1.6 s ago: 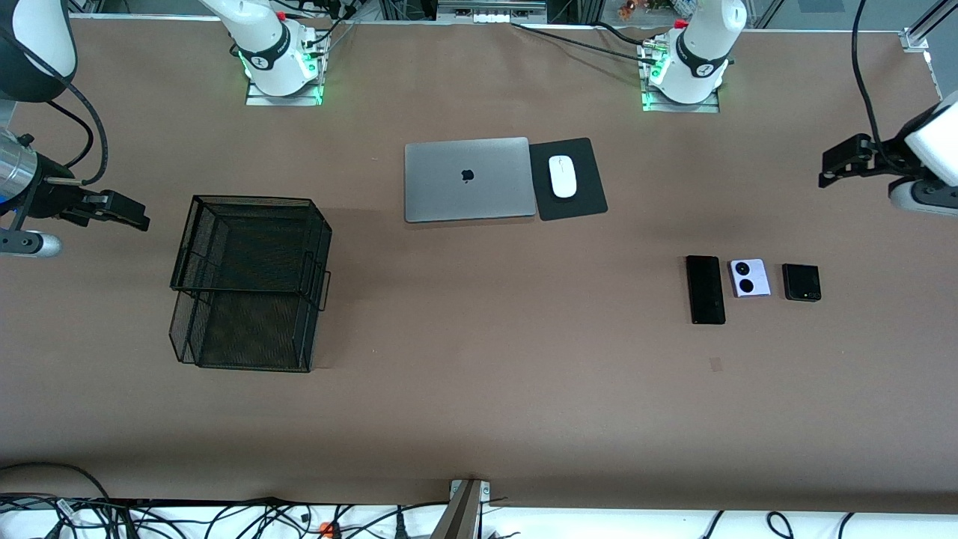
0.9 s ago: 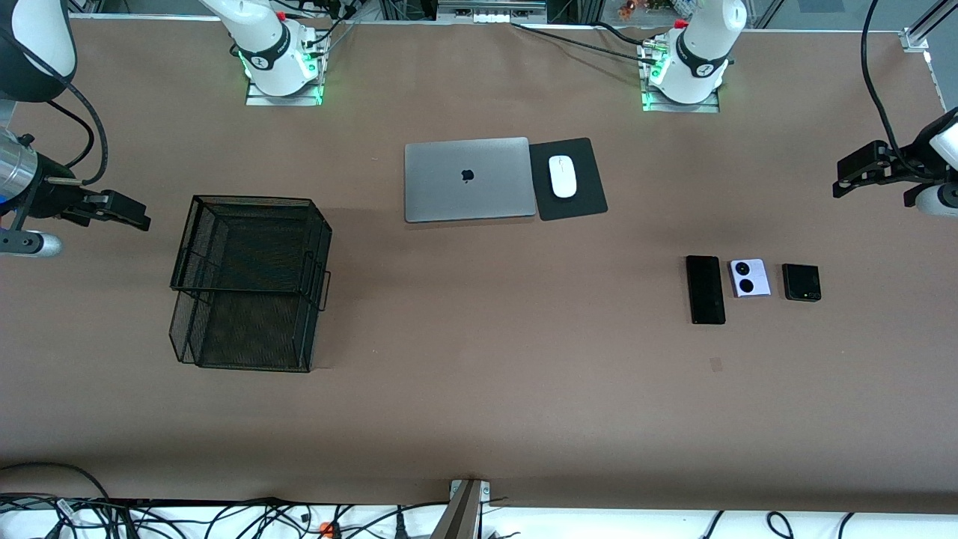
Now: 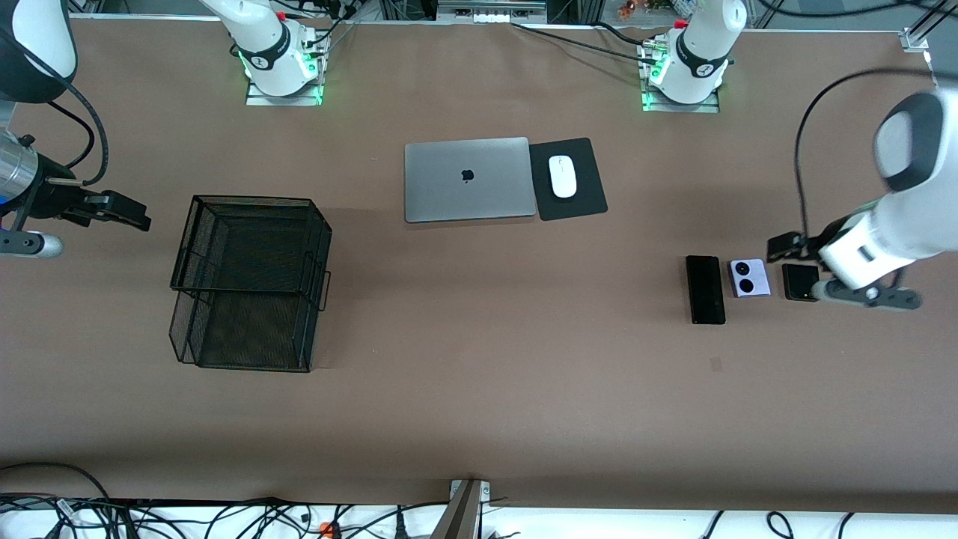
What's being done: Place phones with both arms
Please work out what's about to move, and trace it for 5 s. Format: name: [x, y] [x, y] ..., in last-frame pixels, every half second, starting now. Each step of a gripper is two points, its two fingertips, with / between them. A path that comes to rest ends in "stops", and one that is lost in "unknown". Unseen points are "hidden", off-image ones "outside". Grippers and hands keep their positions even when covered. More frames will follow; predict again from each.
long black phone: [705, 289] [705, 289] [705, 289] [705, 289] [705, 289] [705, 289] [706, 289] [711, 290] [717, 292] [708, 296] [631, 289]
robot's left gripper: [769, 258]/[820, 265] [728, 294]/[772, 299] [699, 298]/[738, 298] [687, 298]/[724, 295] [684, 295]/[720, 293] [683, 293]/[720, 294] [686, 293]/[720, 295] [687, 294]/[721, 295] [701, 294]/[733, 294] [690, 299]/[723, 297] [612, 291]/[645, 289]

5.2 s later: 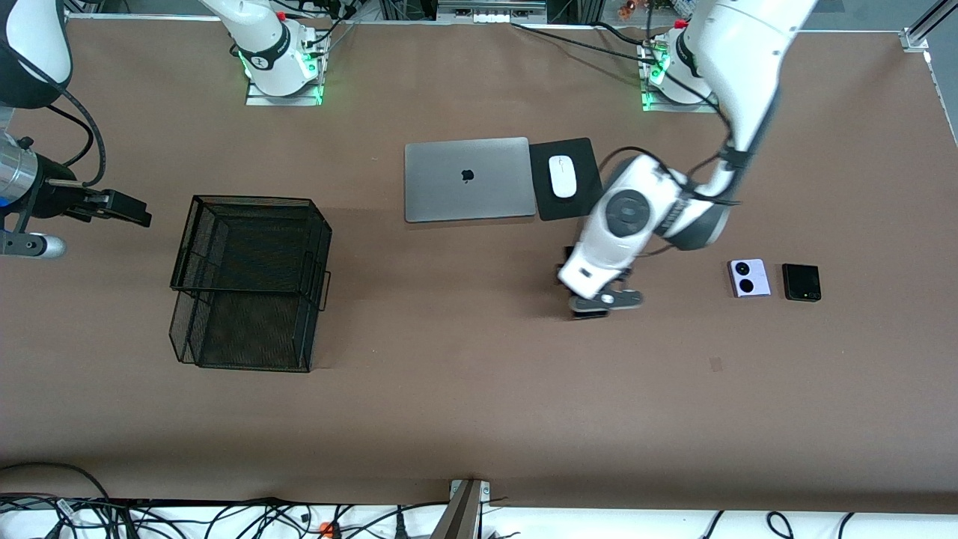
long black phone: [585, 283] [511, 284] [486, 294] [482, 301] stops
robot's left gripper: [568, 285]/[601, 282] [484, 283]/[516, 281] [467, 300]/[499, 299] [461, 303]/[500, 302] [487, 307]/[528, 303] [580, 305]/[624, 305] [686, 297]/[735, 300] [755, 293]/[802, 295] [751, 281]/[794, 281] [740, 274]/[780, 270] [730, 276]/[768, 271]
robot's right gripper: [94, 217]/[147, 222] [93, 217]/[147, 222] [93, 217]/[147, 222] [93, 217]/[147, 222] [95, 218]/[148, 223] [188, 234]/[239, 229] [320, 280]/[368, 276] [421, 298]/[465, 295] [452, 307]/[493, 304] [459, 309]/[499, 303] [462, 310]/[501, 303]

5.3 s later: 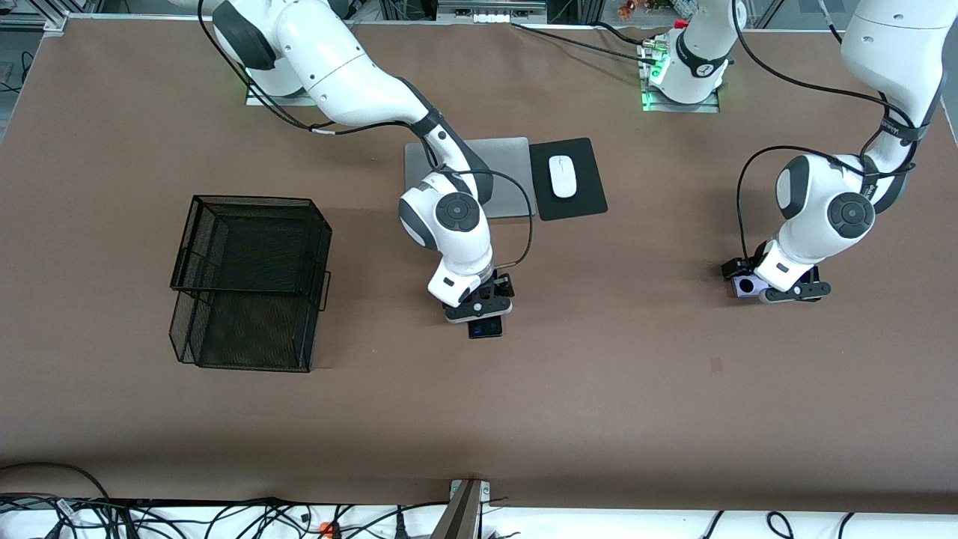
long black phone: [482, 302] [482, 302] [482, 302] [482, 303] [468, 308] [403, 325] hidden [220, 240] [215, 222] [218, 230] [222, 238]
lavender flip phone: [748, 277] [748, 277] [748, 277] [748, 277] [748, 277] [747, 279] [726, 287] [662, 292] [596, 290] hidden hidden
robot's left gripper: [727, 277]/[765, 272] [728, 277]/[768, 275] [731, 278]/[770, 278] [728, 284]/[766, 283] [727, 287]/[761, 286] [728, 287]/[762, 286] [715, 295]/[749, 294] [642, 303]/[675, 297] [550, 300]/[584, 295] [489, 289]/[523, 288] [470, 288]/[504, 289]
robot's right gripper: [460, 311]/[499, 304] [461, 311]/[499, 304] [462, 309]/[500, 302] [463, 308]/[501, 301] [467, 309]/[499, 304] [379, 325]/[417, 326] [219, 291]/[265, 291] [201, 239]/[243, 241] [197, 227]/[236, 231] [204, 238]/[242, 242] [205, 242]/[242, 246]

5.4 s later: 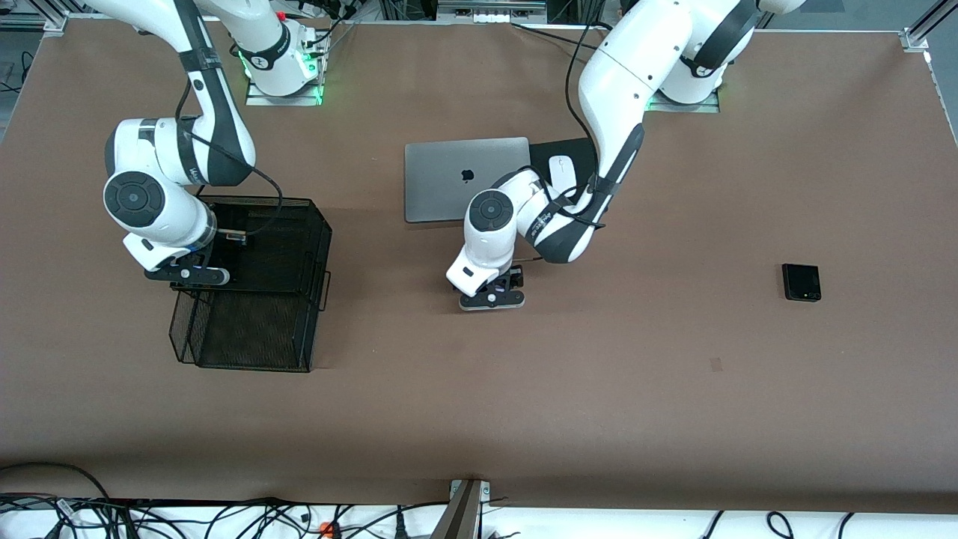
robot's left gripper: [467, 291]/[503, 289] [480, 299]/[519, 293] [549, 302]/[591, 299] [644, 305]/[689, 310] [733, 303]/[778, 315] [782, 296]/[826, 304] [779, 286]/[819, 290] [785, 283]/[825, 287] [787, 283]/[826, 287] [782, 284]/[821, 289] [780, 286]/[818, 290]
robot's right gripper: [205, 243]/[242, 246] [196, 247]/[242, 251] [220, 262]/[266, 267] [352, 279]/[398, 285] [440, 298]/[482, 298] [467, 291]/[506, 291] [466, 291]/[505, 290] [466, 290]/[504, 289] [465, 290]/[503, 289] [464, 294]/[497, 293] [352, 294]/[393, 297]

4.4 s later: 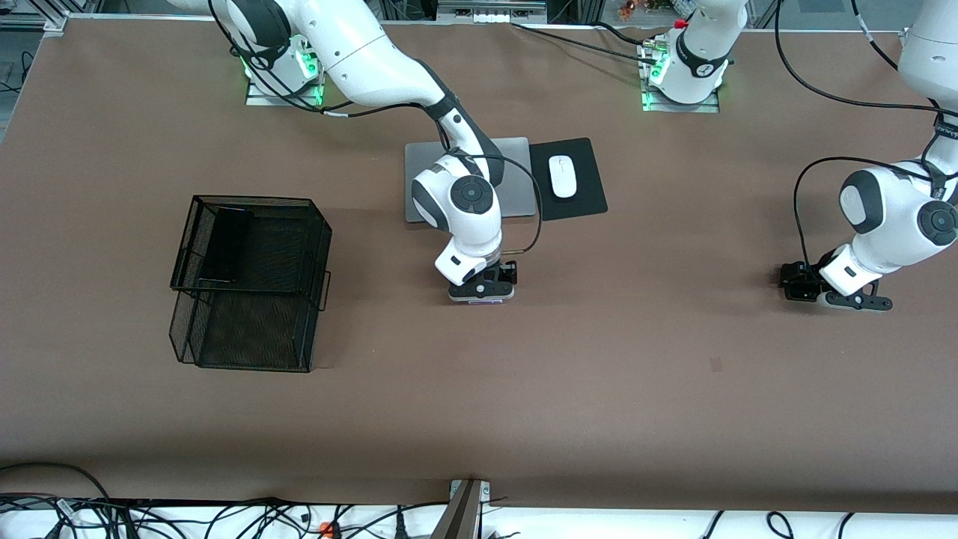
lavender flip phone: [485, 284] hidden hidden [262, 231] [268, 232] [275, 235] [268, 238] stops
small black flip phone: [801, 281] [801, 281] [801, 281] [801, 281] [787, 286] [742, 296] [627, 283] hidden hidden hidden hidden
robot's left gripper: [783, 284]/[822, 288] [781, 286]/[819, 290] [782, 286]/[818, 290] [785, 287]/[817, 290] [778, 287]/[808, 290] [727, 302]/[759, 302] [607, 291]/[640, 286] [526, 277]/[559, 272] [479, 279]/[512, 278] [475, 302]/[507, 301] [472, 304]/[507, 302]
robot's right gripper: [468, 291]/[501, 290] [397, 301]/[435, 304] [258, 270]/[303, 272] [237, 233]/[277, 238] [250, 234]/[287, 239] [256, 235]/[293, 240] [248, 236]/[290, 243] [235, 245]/[278, 253] [219, 257]/[265, 265] [196, 251]/[243, 262] [200, 255]/[248, 265]

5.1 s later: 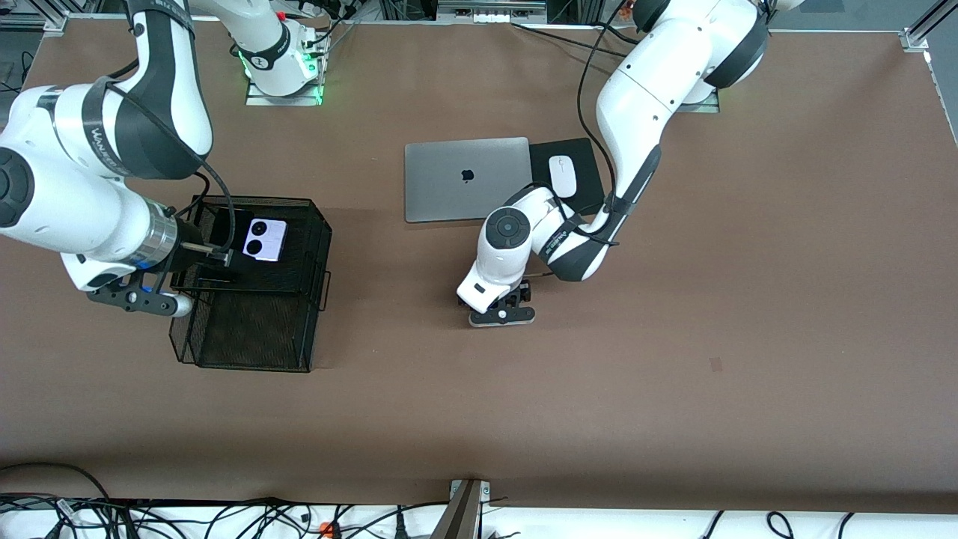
small black flip phone: hidden hidden hidden [489, 298] [489, 298] [489, 298] [489, 298] [489, 298] [489, 300] [464, 313] hidden
robot's left gripper: [471, 306]/[509, 303] [487, 322]/[526, 316] [566, 322]/[609, 319] [696, 311]/[742, 317] [785, 298]/[821, 305] [779, 296]/[812, 304] [775, 295]/[820, 305] [797, 285]/[848, 295] [795, 271]/[853, 269] [856, 240]/[925, 239] [888, 211]/outside
robot's right gripper: [201, 258]/[249, 268] [210, 264]/[258, 274] [290, 279]/[337, 289] [409, 295]/[454, 299] [464, 299]/[505, 299] [469, 298]/[509, 296] [469, 296]/[508, 293] [469, 294]/[507, 292] [473, 295]/[505, 293] [400, 322]/[438, 322] [247, 332]/[292, 330]

